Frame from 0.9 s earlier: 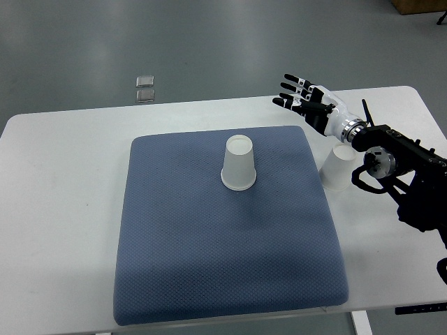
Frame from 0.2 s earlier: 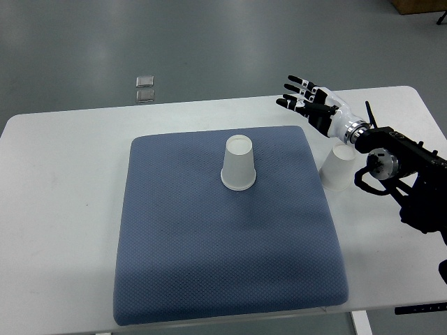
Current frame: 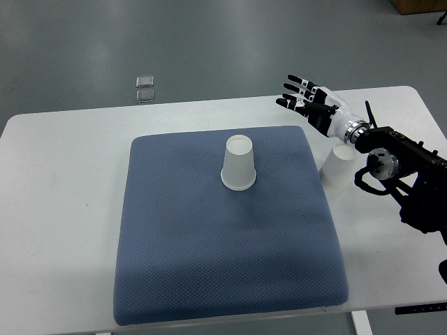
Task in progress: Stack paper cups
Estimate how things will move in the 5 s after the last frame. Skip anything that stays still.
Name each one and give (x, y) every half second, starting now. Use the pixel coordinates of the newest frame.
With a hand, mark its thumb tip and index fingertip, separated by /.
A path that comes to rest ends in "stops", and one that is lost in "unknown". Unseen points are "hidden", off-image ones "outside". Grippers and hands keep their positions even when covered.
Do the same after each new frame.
white paper cup: (339, 167) (339, 167) (339, 167) (339, 167) (339, 167) (338, 166) (331, 152) (298, 111) (255, 106) (244, 120) (242, 127)
white and black robot hand: (277, 101)/(288, 76) (281, 97)/(293, 72) (308, 105)/(315, 71) (326, 152)/(313, 110) (338, 175)/(314, 134) (343, 172)/(322, 142) (340, 155)/(321, 133) (309, 114)/(289, 88) (267, 108)/(242, 83) (255, 121)/(229, 98) (252, 129)/(226, 106)

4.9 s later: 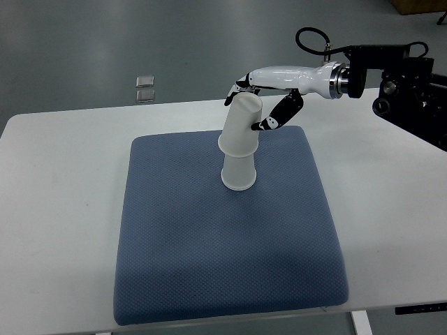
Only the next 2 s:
white paper cup: (241, 126) (244, 131) (239, 155) (239, 161) (239, 161)
white and black robot hand: (251, 128)/(225, 105) (254, 133)/(228, 110) (257, 143)/(220, 104) (270, 113)/(254, 64) (308, 94)/(326, 60)

